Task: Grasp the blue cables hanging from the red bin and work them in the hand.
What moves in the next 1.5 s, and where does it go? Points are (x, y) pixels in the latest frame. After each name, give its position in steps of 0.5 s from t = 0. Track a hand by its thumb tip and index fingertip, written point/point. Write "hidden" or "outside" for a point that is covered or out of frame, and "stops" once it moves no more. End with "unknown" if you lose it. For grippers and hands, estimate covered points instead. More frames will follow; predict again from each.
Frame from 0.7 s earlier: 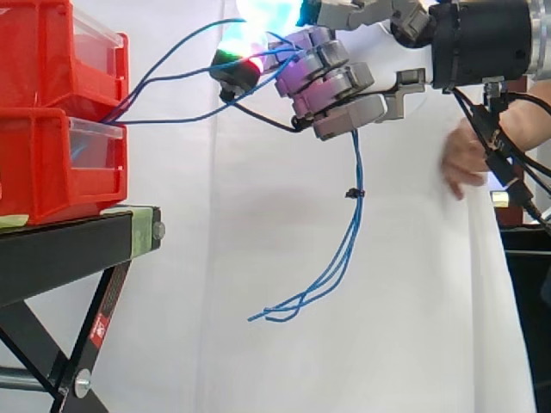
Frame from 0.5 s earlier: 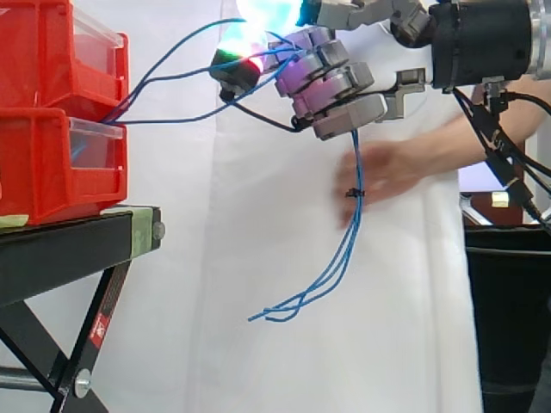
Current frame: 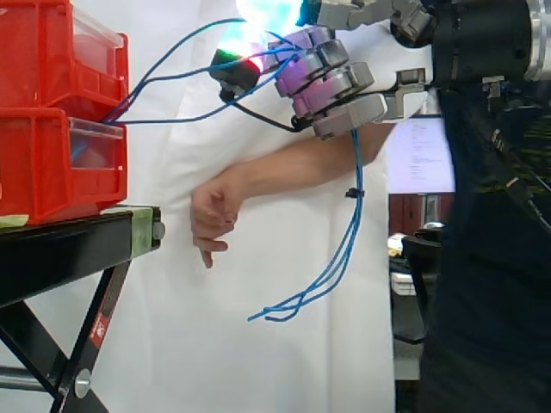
human hand on the left: (231, 221)/(209, 266) (283, 248)/(282, 291) outside outside
human hand on the right: outside (531, 261)/(528, 275) (536, 270)/(533, 286) (541, 280)/(539, 296)

